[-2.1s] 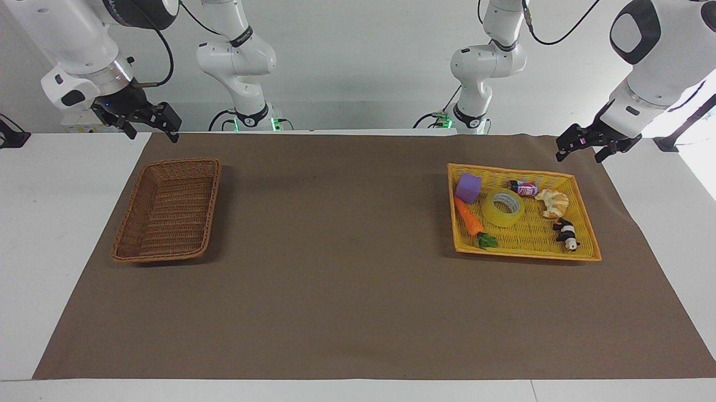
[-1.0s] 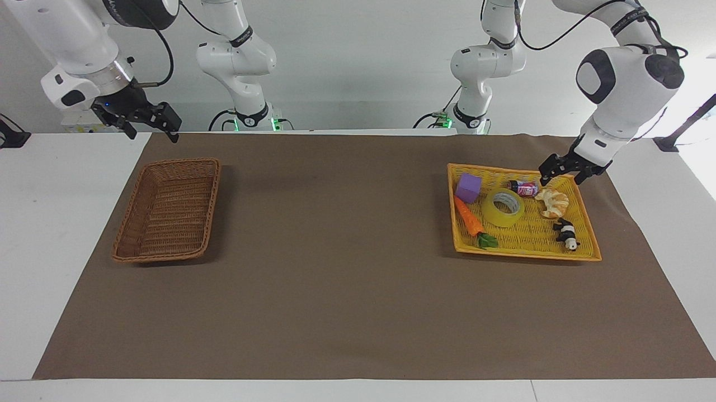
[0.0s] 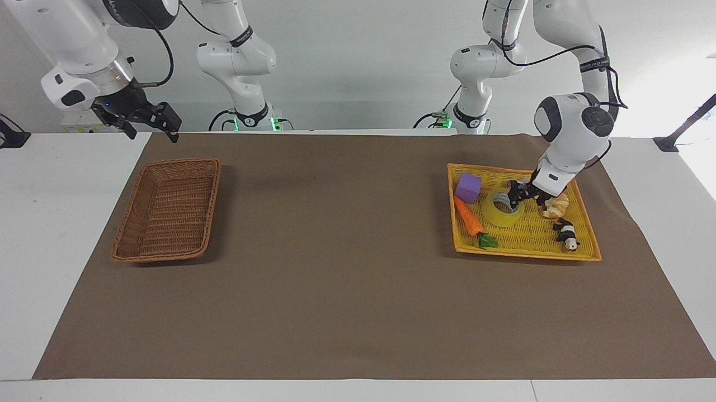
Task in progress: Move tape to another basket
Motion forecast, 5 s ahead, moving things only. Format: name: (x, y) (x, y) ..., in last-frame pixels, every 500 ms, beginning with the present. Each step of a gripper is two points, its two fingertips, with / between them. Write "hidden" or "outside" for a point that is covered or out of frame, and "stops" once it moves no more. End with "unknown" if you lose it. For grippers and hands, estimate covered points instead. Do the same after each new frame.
yellow tape roll: (503, 208) (503, 208) (503, 208) (504, 208) (511, 205) (467, 191) (413, 179) (395, 173) stops
robot's left gripper: (514, 206)/(538, 203) (511, 208)/(533, 205) (510, 209)/(530, 207) (509, 212)/(525, 210) (521, 213)/(527, 212) (491, 203)/(497, 202) (403, 180)/(409, 180) stops
robot's right gripper: (135, 136)/(175, 139) (135, 136)/(175, 139) (135, 136)/(175, 139) (136, 136)/(175, 139) (151, 138)/(189, 136) (193, 141)/(226, 127) (242, 148)/(264, 128) (262, 160)/(274, 134) (289, 164)/(299, 137) (320, 167)/(333, 143) (345, 170)/(359, 149)

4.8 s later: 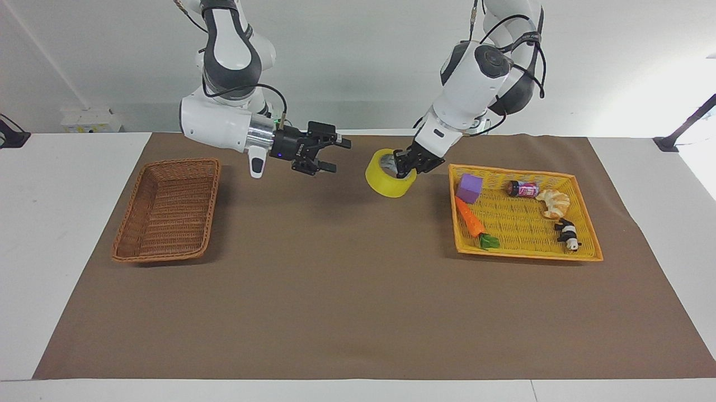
yellow tape roll: (392, 173) (392, 173) (392, 173) (392, 173) (392, 173) (394, 173) (395, 173) (396, 174) (394, 179) (343, 189) (254, 187)
robot's left gripper: (400, 180)/(407, 180) (400, 181)/(407, 181) (400, 181)/(407, 181) (400, 181)/(407, 181) (400, 181)/(407, 180) (402, 180)/(409, 180) (399, 177)/(412, 176) (461, 149)/(492, 145) (563, 158)/(594, 154) (579, 157)/(609, 152) (583, 159)/(613, 154)
robot's right gripper: (336, 168)/(350, 145) (352, 175)/(367, 156) (361, 179)/(377, 161) (368, 176)/(385, 158) (370, 176)/(385, 160) (375, 176)/(385, 165) (376, 175)/(386, 164) (377, 174)/(387, 164) (376, 175)/(386, 164) (331, 185)/(340, 175) (244, 186)/(251, 177)

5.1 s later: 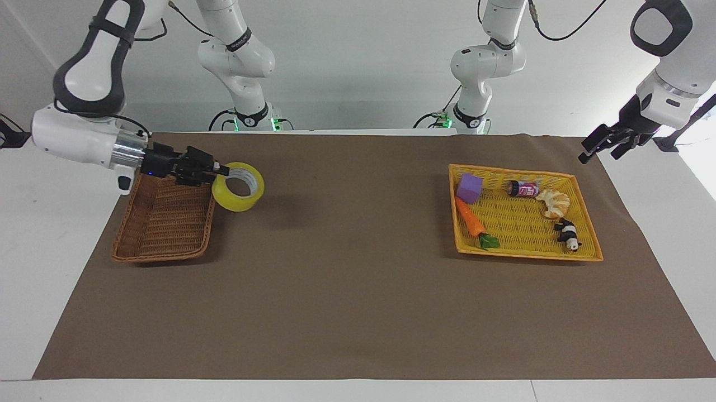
yellow tape roll: (238, 186) (179, 179) (174, 188) (176, 191) (178, 194) (176, 197) (170, 203) stops
robot's right gripper: (228, 182)/(234, 173) (164, 173)/(171, 164) (159, 184)/(165, 175) (161, 188)/(168, 179) (163, 192)/(170, 183) (163, 193)/(171, 183) (142, 200)/(159, 181) (126, 184)/(157, 167) (119, 152)/(161, 146) (127, 146)/(170, 145) (116, 142)/(159, 143)

